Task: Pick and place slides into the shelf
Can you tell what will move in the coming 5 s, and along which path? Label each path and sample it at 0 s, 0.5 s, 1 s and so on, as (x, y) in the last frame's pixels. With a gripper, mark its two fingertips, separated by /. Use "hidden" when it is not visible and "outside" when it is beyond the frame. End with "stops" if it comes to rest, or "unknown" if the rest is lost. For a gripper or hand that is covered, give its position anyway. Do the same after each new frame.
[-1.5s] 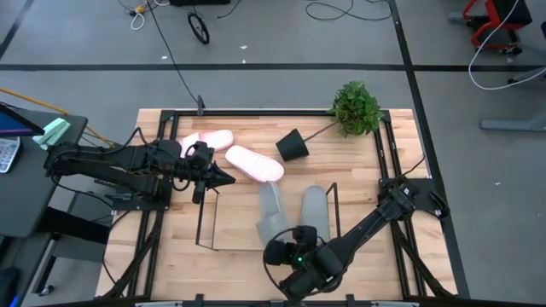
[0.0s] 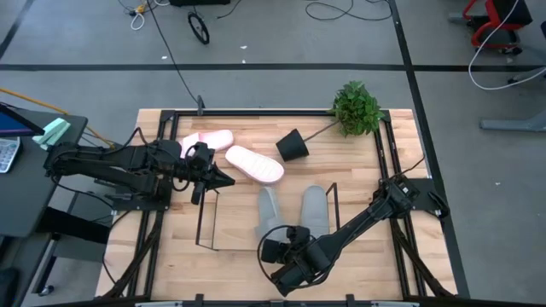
robot's left gripper: (235, 182)/(235, 183) (235, 182)/(235, 183) (235, 182)/(235, 183) (235, 182)/(235, 183) (233, 187)/(233, 188) (231, 189)/(231, 190) (223, 189)/(222, 190) (212, 184)/(212, 185) (205, 181)/(204, 183) stops
robot's right gripper: (279, 252)/(284, 253) (281, 259)/(288, 260) (281, 260)/(294, 261) (285, 233)/(298, 232) (289, 210)/(298, 202) (283, 211)/(287, 200) (281, 216)/(282, 205) (276, 221)/(277, 211) (274, 228)/(275, 219) (276, 231)/(277, 223) (278, 236)/(279, 228)

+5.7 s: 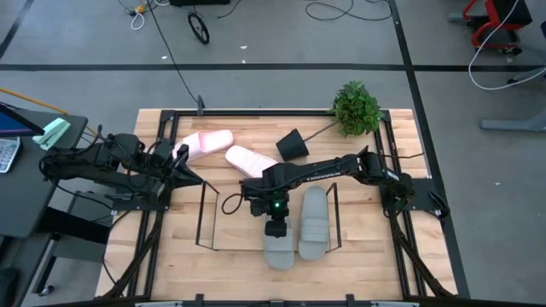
robot's right gripper: (276, 238)/(277, 228) (280, 238)/(281, 233) (282, 236)/(282, 235) (282, 230)/(282, 230) (284, 227)/(284, 227) (285, 227)/(285, 226) (285, 229)/(285, 228) (285, 231)/(285, 229) (284, 231)/(285, 226) (288, 229)/(289, 224) (291, 228)/(291, 224)

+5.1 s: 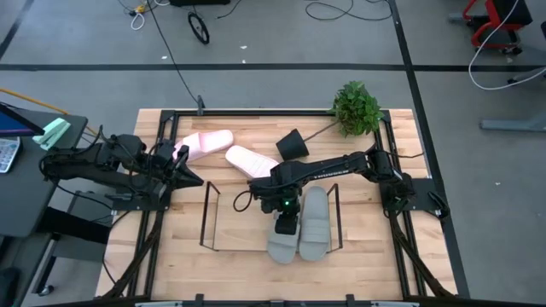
robot's left gripper: (203, 183)/(202, 184) (203, 183)/(203, 184) (213, 158)/(213, 160) (229, 142)/(230, 143) (241, 141)/(241, 142) (240, 127)/(241, 128) (230, 126)/(231, 126) (201, 130)/(201, 130) (190, 138)/(191, 138) (190, 137)/(191, 137) (187, 143)/(196, 141)
robot's right gripper: (291, 228)/(292, 224) (292, 221)/(293, 215) (296, 187)/(299, 181) (304, 152)/(309, 147) (311, 140)/(317, 135) (315, 130)/(319, 124) (309, 128)/(313, 121) stops

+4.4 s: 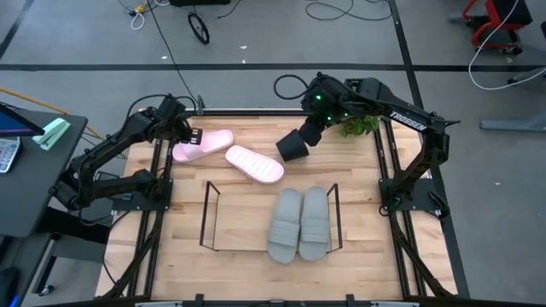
pink slide: (203, 145) (203, 145) (203, 145) (205, 143) (208, 141) (211, 140) (211, 131) (206, 112) (201, 93) (206, 89) (225, 109)
robot's left gripper: (189, 136)/(191, 137) (188, 141)/(194, 139) (181, 145)/(198, 142) (181, 148)/(196, 144) (191, 144)/(203, 139) (197, 147)/(205, 142) (204, 132)/(204, 132) (201, 116)/(201, 116) (191, 95)/(191, 95) (188, 89)/(188, 89) (215, 108)/(215, 108)
robot's right gripper: (304, 126)/(308, 120) (305, 128)/(309, 121) (306, 143)/(309, 137) (305, 145)/(308, 139) (304, 145)/(307, 139) (302, 145)/(306, 139) (302, 144)/(305, 139) (300, 144)/(303, 138) (299, 141)/(302, 136) (300, 139)/(302, 136) (311, 137)/(311, 135)

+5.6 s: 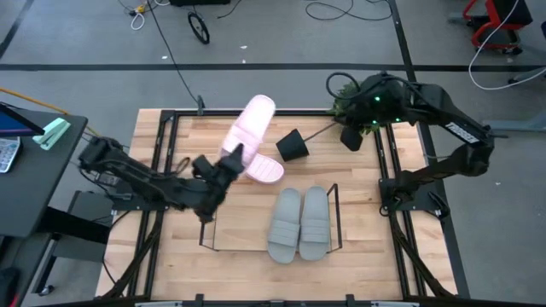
pink slide: (247, 134) (260, 156) (272, 179) (284, 201) (283, 200) (283, 197) (284, 196) (283, 195) (286, 183) (286, 178) (274, 208)
robot's left gripper: (241, 145)/(241, 145) (275, 183)/(275, 183) (275, 217)/(275, 217) (275, 217)/(275, 217) (275, 215)/(275, 215) (276, 214)/(276, 214) (277, 211)/(277, 211) (275, 213)/(277, 214) (271, 213)/(280, 218) (262, 212)/(272, 220) (229, 170)/(240, 179)
robot's right gripper: (333, 121)/(334, 119) (344, 126)/(344, 125) (342, 151)/(342, 149) (319, 173)/(319, 167) (309, 176)/(309, 169) (308, 172)/(308, 166) (308, 171)/(308, 167) (306, 166)/(306, 164) (308, 157)/(308, 154) (307, 144)/(307, 143) (284, 173)/(283, 172)

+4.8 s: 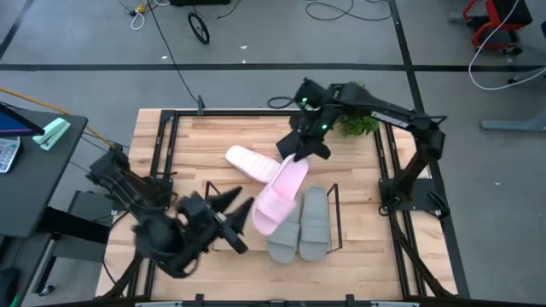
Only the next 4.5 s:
pink slide: (280, 195) (261, 213) (242, 209) (240, 204) (242, 215) (237, 221) stops
robot's left gripper: (242, 187)/(253, 196) (216, 148)/(226, 156) (180, 119)/(190, 129) (170, 111)/(179, 121) stops
robot's right gripper: (293, 161)/(293, 159) (270, 184)/(269, 183) (254, 173)/(254, 172) (251, 171)/(251, 170) (248, 184)/(247, 183) (242, 189)/(241, 188) (238, 192)/(237, 190) stops

